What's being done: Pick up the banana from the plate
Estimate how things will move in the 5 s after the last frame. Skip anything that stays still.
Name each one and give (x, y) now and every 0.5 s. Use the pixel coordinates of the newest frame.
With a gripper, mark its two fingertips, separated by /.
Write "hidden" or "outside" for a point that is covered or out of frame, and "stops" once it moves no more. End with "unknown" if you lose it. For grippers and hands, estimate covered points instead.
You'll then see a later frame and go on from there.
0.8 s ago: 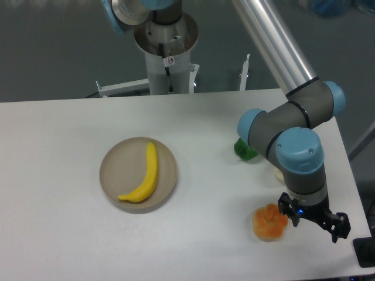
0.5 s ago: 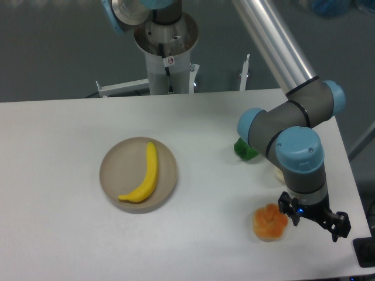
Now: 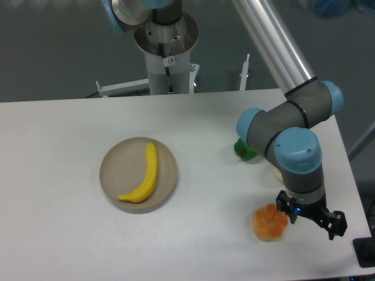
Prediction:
yellow banana: (147, 177) (147, 177) (147, 177) (147, 177) (147, 177) (147, 177) (146, 177) (155, 181) (198, 184) (249, 186) (266, 190)
gripper: (333, 237)/(297, 222) (310, 212)/(274, 199) (243, 186)/(208, 179) (200, 176)/(169, 168) (178, 174)/(149, 165) (166, 176)/(138, 167) (158, 176)/(146, 172) (162, 182)/(151, 179) (210, 184)/(199, 180) (270, 185)/(259, 180) (283, 190)/(272, 185)

